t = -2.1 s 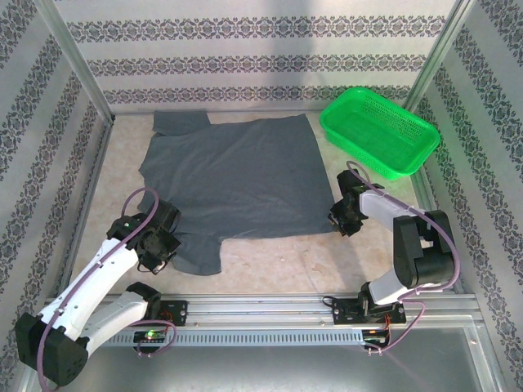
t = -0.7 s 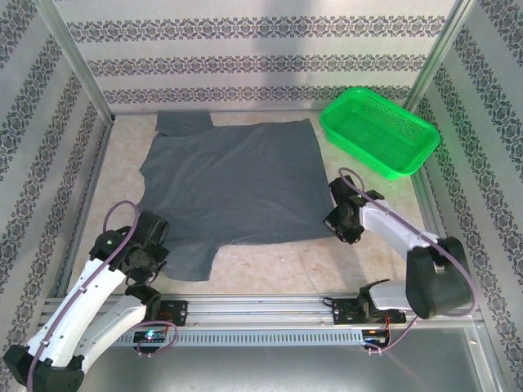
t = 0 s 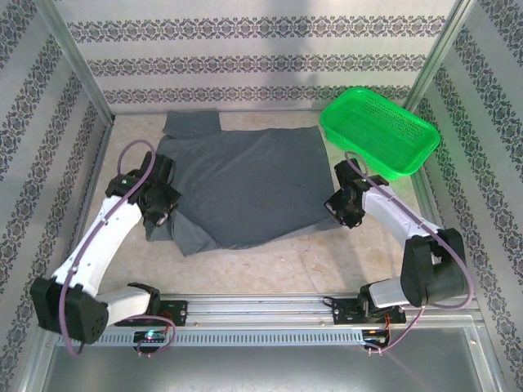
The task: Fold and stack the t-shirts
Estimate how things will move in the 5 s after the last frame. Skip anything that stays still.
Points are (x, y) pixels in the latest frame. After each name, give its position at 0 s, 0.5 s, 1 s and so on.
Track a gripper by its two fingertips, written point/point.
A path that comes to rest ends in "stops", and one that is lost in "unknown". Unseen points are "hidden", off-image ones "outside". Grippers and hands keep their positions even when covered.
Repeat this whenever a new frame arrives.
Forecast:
dark grey t-shirt: (241, 185) (240, 179) (238, 174) (238, 172) (238, 172) (238, 172) (238, 173) (238, 182) (238, 201) stops
robot's left gripper: (171, 209)/(171, 209) (159, 177)/(159, 177) (158, 171)/(158, 171) (156, 171)/(156, 171) (159, 165)/(159, 164) (141, 178)/(152, 167) (157, 214)/(161, 208) (153, 231)/(155, 226) (142, 254)/(148, 244) (178, 242)/(184, 229) (186, 248)/(191, 236)
robot's right gripper: (336, 217)/(336, 218) (332, 190)/(333, 191) (330, 182)/(331, 183) (329, 182)/(330, 182) (328, 178)/(328, 178) (329, 171)/(337, 178) (319, 199)/(322, 201) (321, 218)/(326, 221) (326, 239)/(335, 245) (270, 196)/(280, 202) (261, 194)/(270, 200)

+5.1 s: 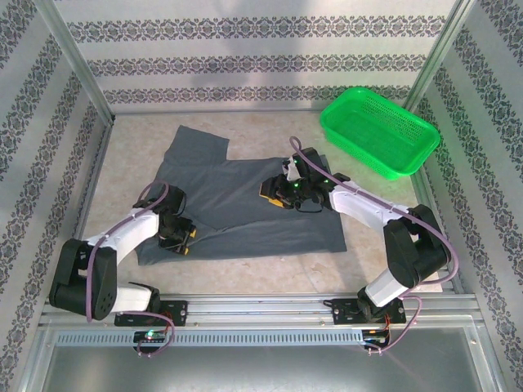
dark grey t-shirt: (239, 205) (239, 205) (239, 205) (239, 205) (239, 205) (239, 205) (239, 205) (237, 207) (234, 213) (230, 219) (229, 221)
robot's left gripper: (187, 249)/(192, 237) (192, 226)/(192, 226) (210, 208)/(210, 208) (212, 208)/(212, 208) (213, 201)/(213, 201) (217, 199)/(217, 198) (206, 197)/(219, 191) (184, 228)/(188, 225) (173, 243)/(176, 240) (164, 212)/(172, 207) (155, 148)/(166, 142)
robot's right gripper: (260, 193)/(269, 199) (260, 193)/(268, 199) (261, 194)/(268, 200) (262, 196)/(269, 202) (262, 197)/(269, 202) (263, 199)/(270, 204) (273, 208)/(280, 213) (295, 230)/(300, 233) (288, 247)/(295, 249) (287, 231)/(296, 235) (280, 167)/(290, 171)

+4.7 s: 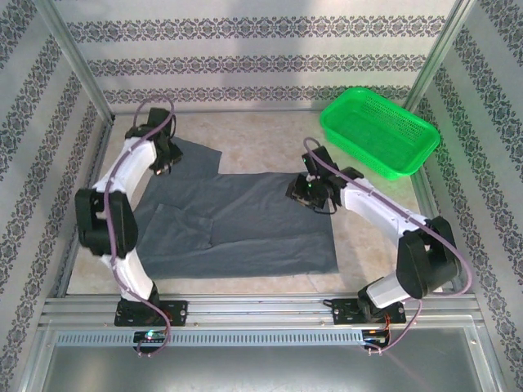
dark grey t-shirt: (229, 221) (229, 221) (229, 221) (229, 221) (229, 221) (229, 221) (229, 221) (229, 221) (230, 225) (231, 229) (230, 236)
robot's left gripper: (164, 168)/(172, 163) (157, 143)/(169, 136) (164, 143)/(175, 136) (172, 145)/(178, 141) (180, 150)/(180, 150) (183, 155)/(183, 155) (185, 153)/(185, 153) (184, 146)/(184, 146) (176, 151)/(176, 151) (146, 172)/(147, 172) (129, 217)/(129, 217)
robot's right gripper: (289, 195)/(298, 200) (281, 168)/(291, 172) (291, 179)/(302, 183) (291, 177)/(301, 181) (308, 178)/(317, 183) (312, 162)/(321, 168) (314, 171)/(323, 176) (314, 173)/(317, 174) (316, 171)/(317, 171) (311, 174)/(311, 174) (321, 208)/(321, 208)

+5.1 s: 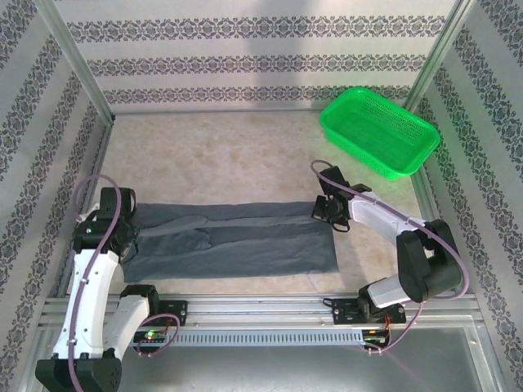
dark grey t-shirt: (229, 240) (229, 242) (229, 242) (229, 242) (229, 242) (229, 242) (229, 242) (229, 237) (231, 228) (233, 219) (236, 209)
robot's left gripper: (128, 231)/(128, 231) (125, 248)/(125, 248) (129, 256)/(129, 256) (131, 258)/(131, 257) (134, 266)/(134, 266) (137, 272)/(137, 272) (139, 264)/(148, 251) (148, 223)/(153, 215) (161, 227)/(165, 221) (168, 180)/(173, 172) (184, 182)/(191, 176)
robot's right gripper: (323, 215)/(324, 215) (325, 218)/(326, 218) (325, 221)/(331, 224) (323, 220)/(328, 223) (317, 223)/(321, 226) (317, 222)/(321, 225) (314, 219)/(318, 221) (291, 214)/(296, 216) (290, 209)/(294, 212) (292, 167)/(297, 171) (269, 159)/(278, 164)

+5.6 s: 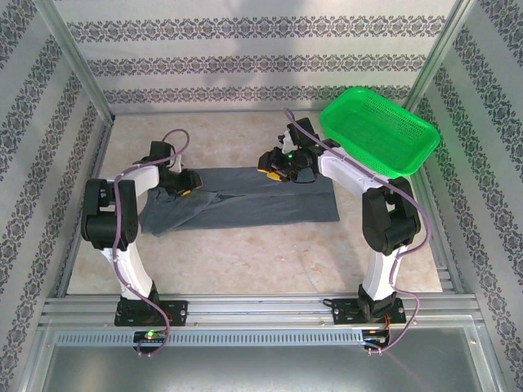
robot's left gripper: (192, 189)/(200, 185) (194, 194)/(195, 194) (205, 212)/(205, 212) (217, 220)/(220, 215) (178, 208)/(182, 203) (154, 216)/(159, 210) (156, 218)/(162, 213) (155, 220)/(163, 214) (159, 214)/(161, 212) (152, 221)/(160, 215) (157, 218)/(162, 214)
robot's right gripper: (259, 169)/(268, 174) (259, 167)/(267, 172) (260, 172)/(269, 178) (262, 178)/(271, 184) (254, 179)/(263, 185) (230, 190)/(239, 194) stops

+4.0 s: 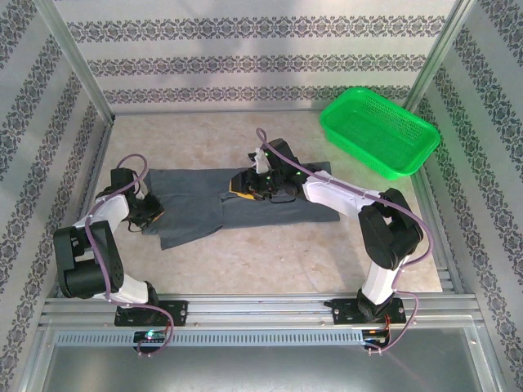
robot's left gripper: (159, 214)/(161, 212) (152, 221)/(160, 215) (157, 218)/(162, 214) (156, 215)/(160, 211) (158, 215)/(159, 214) (155, 206)/(155, 205) (150, 181)/(151, 181) (151, 186)/(151, 186) (160, 196)/(167, 190) (184, 234)/(188, 228) (194, 192)/(199, 186)
robot's right gripper: (230, 189)/(238, 193) (230, 189)/(238, 193) (230, 189)/(238, 193) (230, 190)/(238, 194) (230, 190)/(238, 194) (232, 187)/(240, 192) (236, 187)/(244, 191) (243, 187)/(251, 191) (297, 174)/(302, 177) (305, 186)/(311, 188) (302, 232)/(309, 234)

